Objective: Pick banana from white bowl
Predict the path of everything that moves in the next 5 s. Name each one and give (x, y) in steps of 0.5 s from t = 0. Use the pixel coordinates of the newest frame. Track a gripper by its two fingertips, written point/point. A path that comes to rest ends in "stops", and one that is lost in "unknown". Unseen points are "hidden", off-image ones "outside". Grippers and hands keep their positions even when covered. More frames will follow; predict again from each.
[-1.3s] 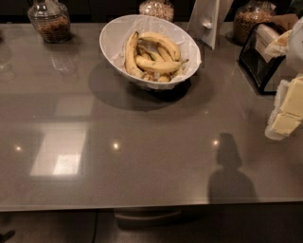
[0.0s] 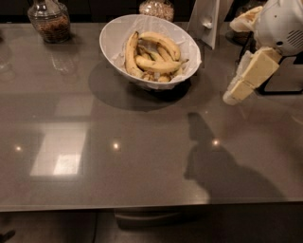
robot gripper: (228, 101)/(232, 26) (197, 82)/(202, 16) (186, 76)/(191, 13) (181, 70)/(188, 13) (173, 65)/(178, 26) (165, 63)/(168, 42) (160, 67)/(162, 50) (158, 72)/(161, 52) (159, 75)/(162, 56) (158, 76)/(162, 58) (157, 75)/(160, 62)

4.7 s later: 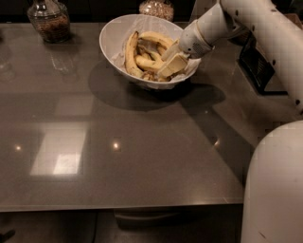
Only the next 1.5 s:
yellow banana: (160, 65) (160, 65) (160, 61) (159, 56)
robot gripper: (158, 76)/(162, 58) (157, 75)/(160, 62) (158, 70)/(160, 57) (159, 65)/(160, 52)

